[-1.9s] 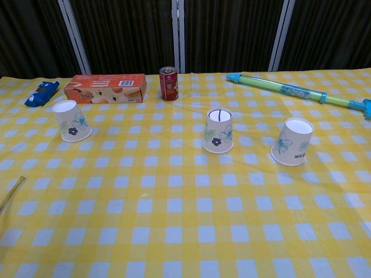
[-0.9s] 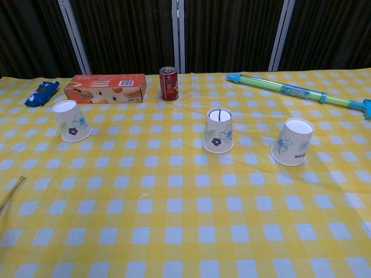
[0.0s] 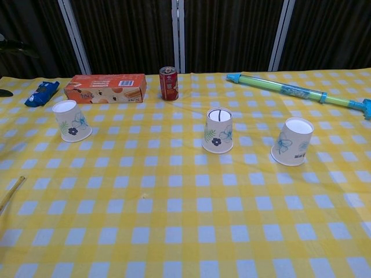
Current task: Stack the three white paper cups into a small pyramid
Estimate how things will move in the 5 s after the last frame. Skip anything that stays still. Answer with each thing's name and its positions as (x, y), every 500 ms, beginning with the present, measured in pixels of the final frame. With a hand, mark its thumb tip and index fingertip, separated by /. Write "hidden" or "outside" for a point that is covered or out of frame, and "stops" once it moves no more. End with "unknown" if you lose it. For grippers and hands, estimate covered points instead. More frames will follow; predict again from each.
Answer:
white floral paper cup: (72, 121) (72, 121) (72, 121) (72, 121) (85, 114) (129, 107) (168, 114) (183, 126) (188, 131) stops
left robot hand: (12, 94)/(38, 57) (38, 107)/(57, 83) (49, 119)/(67, 97) (53, 119)/(67, 101) (67, 108)/(81, 92) (111, 100)/(125, 83) (152, 106)/(165, 89) (169, 117)/(184, 92) (159, 113)/(180, 71) (42, 100)/(62, 32) outside

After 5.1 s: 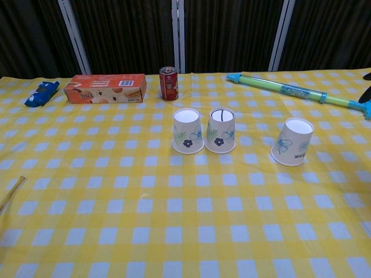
white floral paper cup: (293, 142) (293, 142) (293, 142) (291, 139) (273, 115) (233, 70) (213, 88) (204, 96) (205, 99) stops
right robot hand: (370, 145)/(360, 102) (329, 148)/(301, 107) (307, 140)/(288, 112) (302, 139)/(287, 117) (284, 113)/(271, 91) (244, 67)/(231, 39) (221, 86)/(211, 52) (211, 95)/(201, 61) (211, 99)/(199, 71) (222, 97)/(210, 59) (249, 87)/(230, 45)

